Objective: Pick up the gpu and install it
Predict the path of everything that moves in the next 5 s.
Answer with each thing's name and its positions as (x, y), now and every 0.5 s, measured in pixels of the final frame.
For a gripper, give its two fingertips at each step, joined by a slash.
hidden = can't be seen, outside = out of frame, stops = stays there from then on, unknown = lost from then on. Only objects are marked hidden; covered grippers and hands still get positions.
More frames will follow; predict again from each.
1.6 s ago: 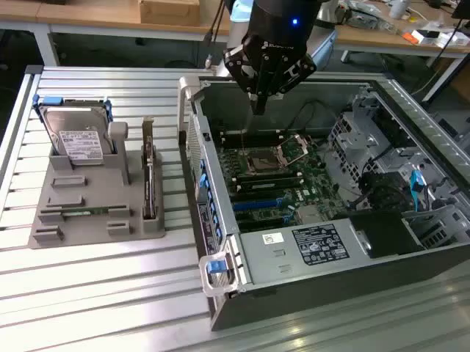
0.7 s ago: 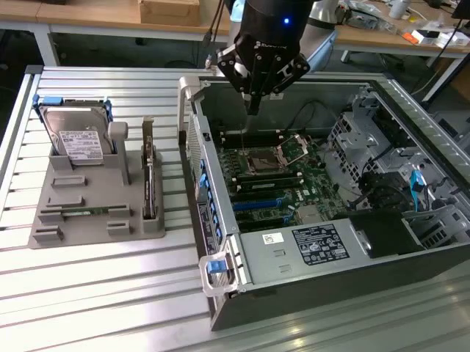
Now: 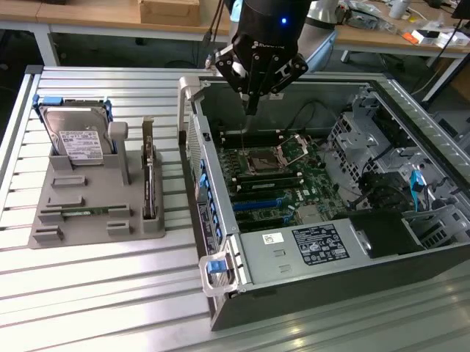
gripper: (249, 111)/(249, 111) (248, 111)/(248, 111) (246, 112)/(246, 112) (244, 112)/(244, 112) (243, 112)/(243, 112) (240, 112)/(240, 112) (237, 112)/(237, 112) (234, 112)/(234, 112) (231, 113)/(231, 113) (228, 113)/(228, 113) (226, 113)/(226, 113)

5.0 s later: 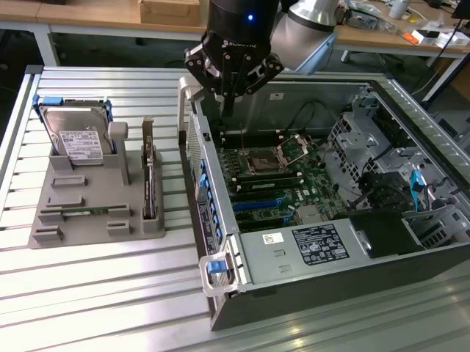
gripper: (226, 113)/(226, 113) (223, 114)/(223, 114) (221, 115)/(221, 115) (216, 117)/(215, 117) (214, 118)/(213, 118) (211, 118)/(211, 118) (209, 120)/(208, 120) (206, 121)/(206, 121) (202, 122)/(202, 122) (195, 123)/(195, 123) (189, 123)/(189, 123)

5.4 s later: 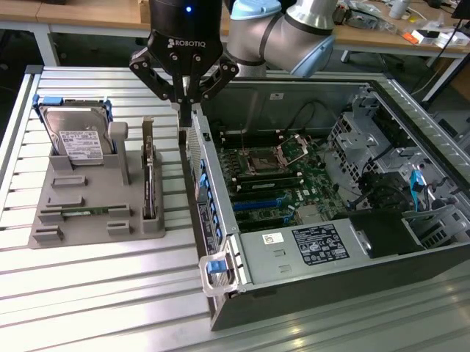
gripper: (185, 124)/(185, 124) (181, 124)/(181, 124) (177, 125)/(176, 125) (174, 124)/(174, 124) (171, 119)/(170, 119) (167, 115)/(166, 115) (167, 115)/(166, 115) (167, 115)/(166, 115) (169, 115)/(164, 115) (178, 115)/(154, 115) (173, 116)/(149, 115)

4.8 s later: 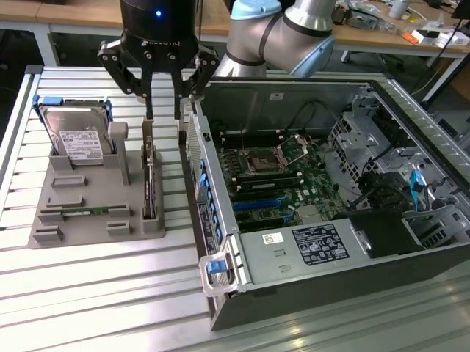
gripper: (175, 115)/(151, 115) (171, 116)/(146, 116) (167, 117)/(143, 117) (164, 118)/(140, 117) (162, 118)/(138, 118) (161, 119)/(136, 119) (159, 120)/(134, 120) (157, 120)/(133, 120) (156, 121)/(132, 121) stops

